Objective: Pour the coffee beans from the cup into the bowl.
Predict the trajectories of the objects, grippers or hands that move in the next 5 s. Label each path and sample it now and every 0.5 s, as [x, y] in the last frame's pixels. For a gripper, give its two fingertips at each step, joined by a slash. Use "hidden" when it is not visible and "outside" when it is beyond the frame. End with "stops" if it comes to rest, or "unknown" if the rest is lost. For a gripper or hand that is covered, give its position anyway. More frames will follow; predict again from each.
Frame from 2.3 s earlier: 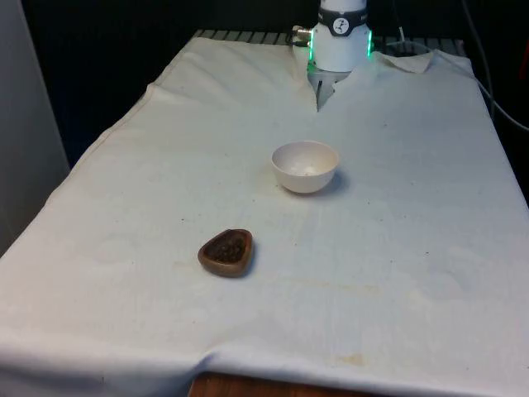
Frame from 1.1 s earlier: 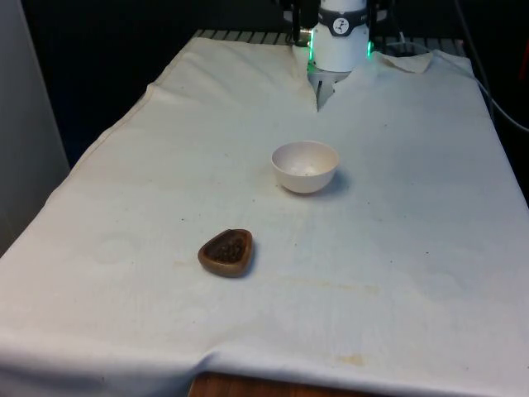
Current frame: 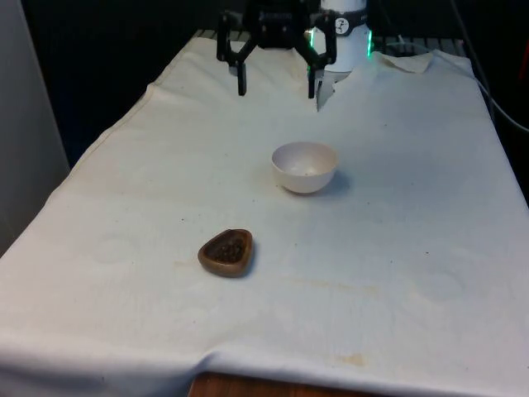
brown wooden cup: [226, 253] [226, 253] [226, 253] [226, 253] [226, 253] [226, 253] [226, 253] [226, 253] [223, 253] [216, 249] [215, 238]
dark coffee beans: [228, 250] [228, 250] [228, 250] [228, 250] [228, 250] [228, 250] [228, 250] [227, 250] [225, 250] [218, 247] [217, 235]
black two-finger gripper: [242, 94]/[311, 98] [212, 130]/[277, 131] [196, 165]/[260, 169] [187, 191]/[252, 196] [179, 214]/[242, 220] [171, 233]/[233, 241] [166, 242]/[227, 251] [167, 248]/[217, 255] [174, 253]/[204, 257] [183, 254]/[193, 254] [182, 242]/[192, 242]

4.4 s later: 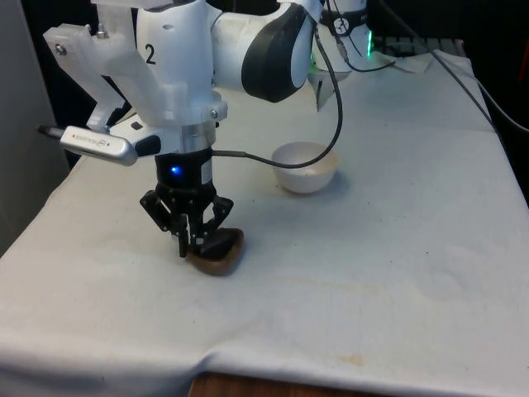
brown wooden cup: [217, 251] [215, 240] [214, 228] [212, 217] [212, 197] [215, 172] [219, 147] [226, 127] [232, 108] [238, 88] [246, 73]
dark coffee beans: [218, 249] [217, 238] [215, 226] [214, 215] [213, 195] [217, 170] [221, 145] [227, 125] [233, 105] [239, 86] [247, 71]
black two-finger gripper: [184, 256]/[193, 256] [182, 245]/[192, 245] [181, 233]/[191, 233] [179, 222]/[190, 222] [178, 201]/[189, 202] [181, 176]/[192, 176] [186, 151]/[197, 151] [193, 131]/[204, 131] [200, 112]/[211, 111] [206, 92]/[217, 92] [215, 77]/[225, 76]

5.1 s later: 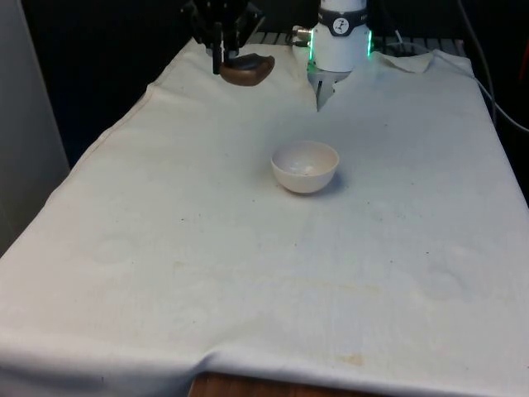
brown wooden cup: [247, 70] [255, 67] [255, 69] [256, 71] [257, 75] [255, 81] [250, 86] [247, 87] [251, 89] [260, 91] [261, 96]
dark coffee beans: [248, 68] [256, 65] [256, 66] [257, 68] [258, 73] [256, 79] [251, 83] [248, 85] [253, 87] [261, 89] [263, 95]
black two-finger gripper: [217, 74]/[226, 73] [226, 71]/[235, 70] [225, 72]/[234, 71] [225, 73]/[235, 73] [227, 76]/[236, 76] [225, 79]/[234, 81] [219, 81]/[228, 83] [216, 81]/[225, 83] [221, 81]/[230, 84] [230, 82]/[238, 85] [232, 85]/[240, 89]

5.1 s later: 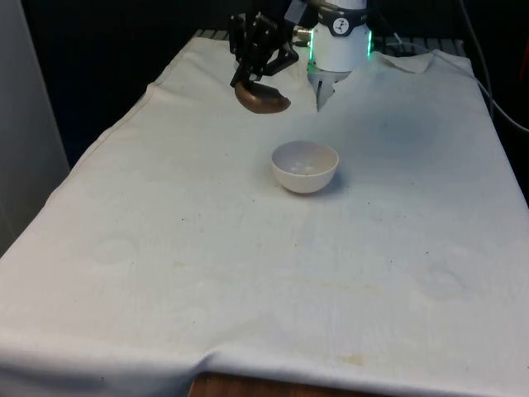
brown wooden cup: [261, 98] [261, 101] [261, 102] [260, 100] [263, 96] [265, 90] [269, 78] [279, 65] [295, 56] [300, 51] [300, 49]
black two-finger gripper: [232, 85]/[241, 89] [234, 88]/[241, 92] [235, 87]/[242, 91] [235, 83]/[242, 88] [239, 77]/[245, 83] [243, 68]/[249, 74] [248, 53]/[254, 60] [260, 37]/[265, 45] [278, 26]/[283, 34] [284, 20]/[289, 28] [286, 18]/[290, 27]

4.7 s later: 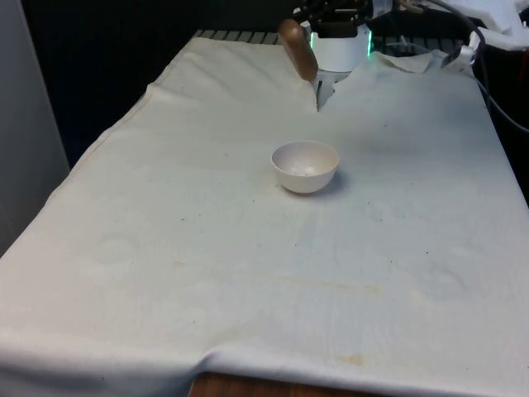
brown wooden cup: [298, 50] [301, 49] [303, 48] [305, 47] [313, 46] [322, 46] [321, 50] [314, 57] [313, 58] [313, 57] [319, 37]
dark coffee beans: hidden hidden hidden hidden hidden [327, 136] [319, 150] [305, 172] [303, 176] stops
black two-finger gripper: [283, 19]/[288, 27] [287, 18]/[291, 26] [291, 17]/[294, 25] [294, 16]/[298, 24] [305, 14]/[308, 23] [316, 13]/[318, 22] [316, 17]/[317, 26] [309, 25]/[311, 33] [309, 26]/[311, 34] [310, 23]/[311, 33] [317, 10]/[318, 17]

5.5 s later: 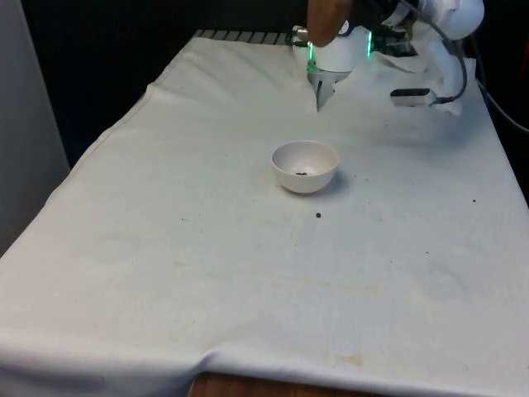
brown wooden cup: [328, 13] [326, 27] [324, 45] [317, 62] [304, 79] [290, 95] [277, 110] [269, 108] [262, 116] [256, 125] [256, 136]
black two-finger gripper: [326, 0]/[328, 0] [321, 0]/[323, 3] [314, 12]/[317, 21] [301, 30]/[305, 39] [285, 49]/[290, 57] [270, 66]/[275, 74] [255, 82]/[261, 89] [247, 80]/[253, 88] [239, 89]/[245, 97] [232, 100]/[238, 107] [232, 111]/[238, 118]

